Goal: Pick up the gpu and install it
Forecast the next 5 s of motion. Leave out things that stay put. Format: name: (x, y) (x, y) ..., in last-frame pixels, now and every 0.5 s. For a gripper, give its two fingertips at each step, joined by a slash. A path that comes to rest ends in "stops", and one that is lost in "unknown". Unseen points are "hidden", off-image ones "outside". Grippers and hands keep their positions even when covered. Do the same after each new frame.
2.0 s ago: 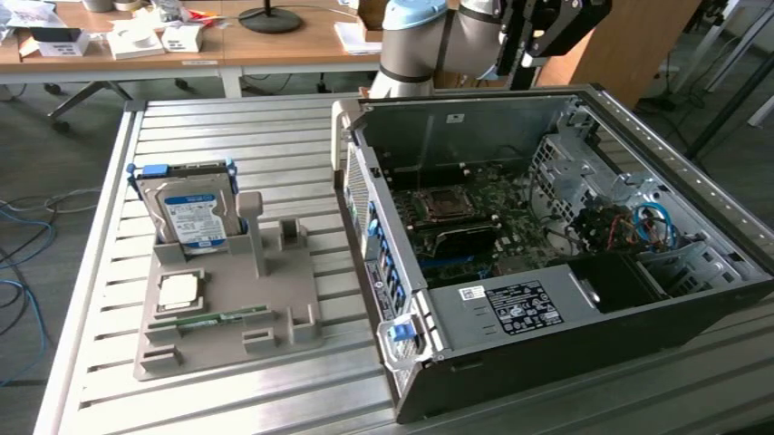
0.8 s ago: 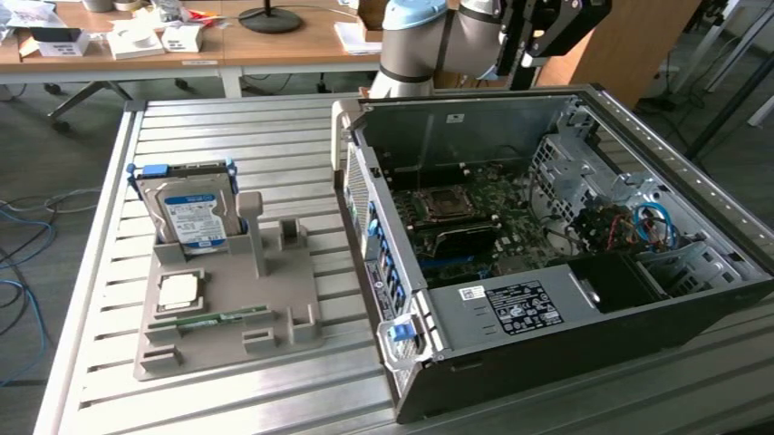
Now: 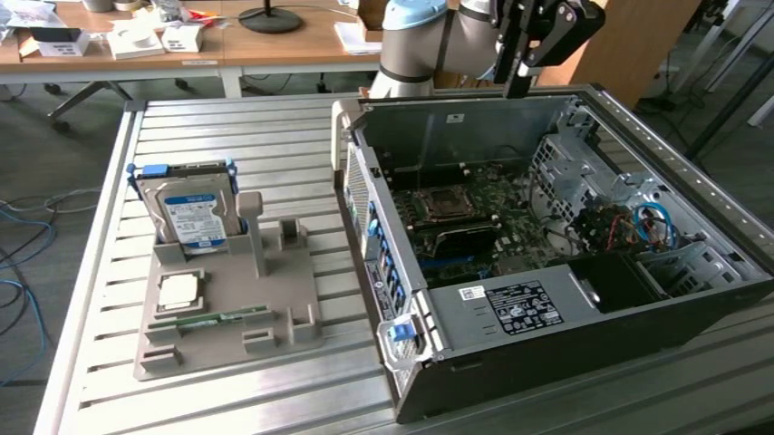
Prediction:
gripper: (501, 82)/(512, 96) (498, 90)/(509, 104) (495, 98)/(506, 112) (492, 106)/(503, 120) (489, 114)/(500, 127) (487, 120)/(496, 134) (484, 126)/(494, 140) (484, 126)/(494, 140) (483, 124)/(492, 138) stops

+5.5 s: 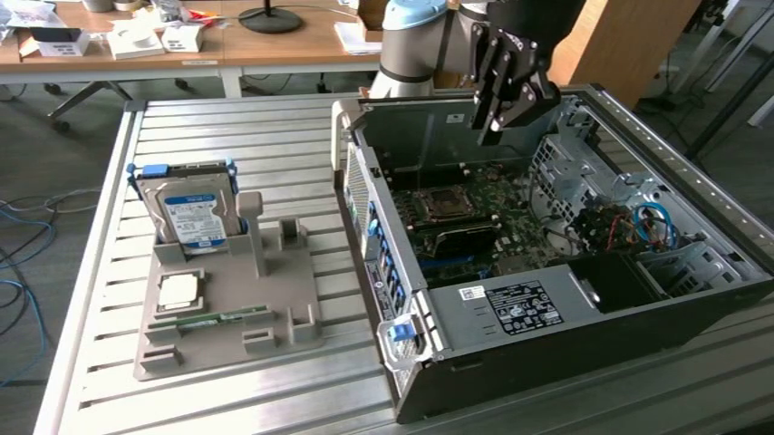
gripper: (479, 126)/(487, 141) (477, 133)/(486, 148) (476, 140)/(484, 154) (474, 146)/(482, 161) (472, 152)/(480, 167) (470, 158)/(478, 173) (469, 164)/(476, 178) (468, 167)/(476, 181) (476, 166)/(483, 181) stops

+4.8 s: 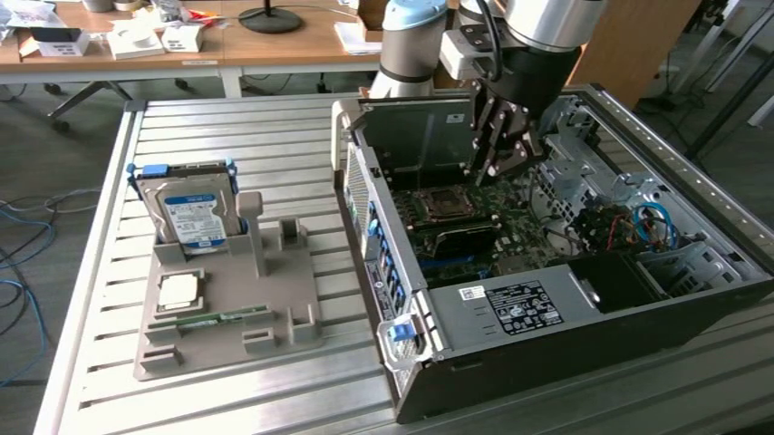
gripper: (478, 167)/(485, 181) (478, 167)/(485, 181) (478, 167)/(485, 181) (478, 167)/(485, 181) (481, 174)/(482, 175) (481, 174)/(482, 174) (481, 175)/(481, 175) (480, 179)/(480, 180) (478, 184)/(478, 184) (477, 188)/(477, 188) (475, 192)/(475, 193)

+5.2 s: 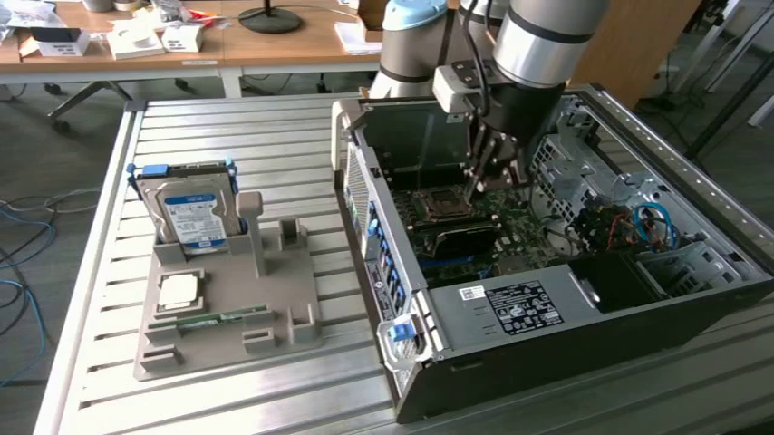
gripper: (475, 194)/(475, 194) (473, 199)/(473, 199) (471, 203)/(472, 203) (470, 207)/(470, 207) (470, 207)/(470, 207) (464, 208)/(465, 209) (459, 210)/(460, 210) (457, 213)/(458, 213) stops

